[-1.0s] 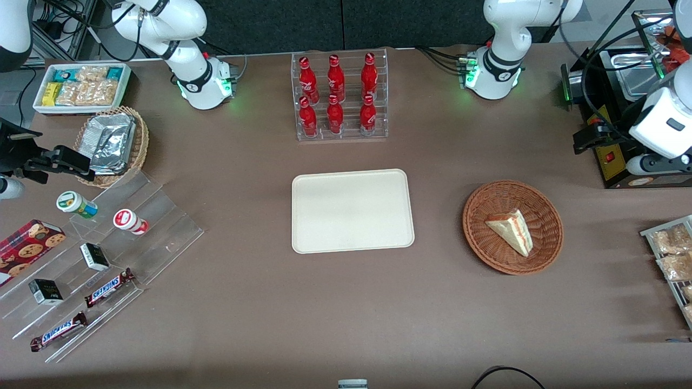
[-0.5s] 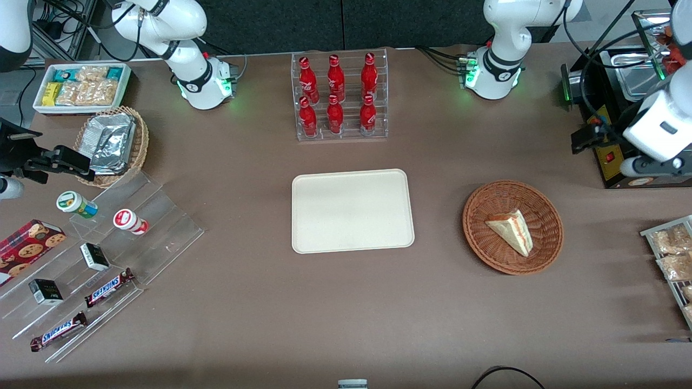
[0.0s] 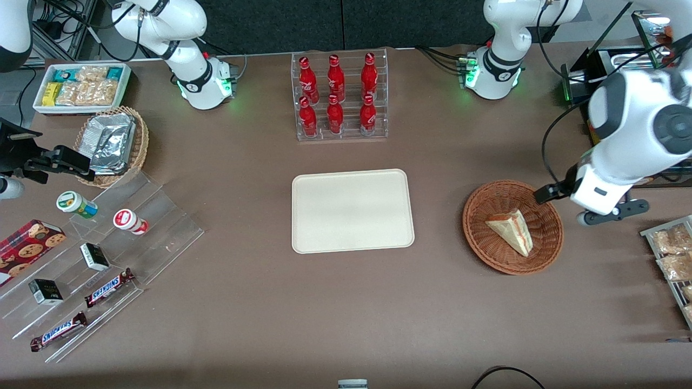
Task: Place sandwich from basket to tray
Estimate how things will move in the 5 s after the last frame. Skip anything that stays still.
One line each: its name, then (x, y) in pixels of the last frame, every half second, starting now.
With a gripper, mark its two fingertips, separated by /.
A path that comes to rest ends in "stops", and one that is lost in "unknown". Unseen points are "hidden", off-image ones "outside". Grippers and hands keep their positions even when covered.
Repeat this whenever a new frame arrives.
triangular sandwich: (512, 231) (512, 231) (512, 231) (512, 231) (520, 219) (471, 205) (394, 207) (355, 212) (349, 214) stops
gripper: (539, 201)/(573, 192) (516, 217)/(540, 201) (507, 229)/(529, 212) (500, 229)/(514, 219) (517, 212)/(524, 208) (468, 184)/(474, 181) (383, 185)/(389, 184) (348, 197)/(354, 197) (347, 202)/(353, 202) (341, 201)/(357, 201) (352, 195)/(384, 191)

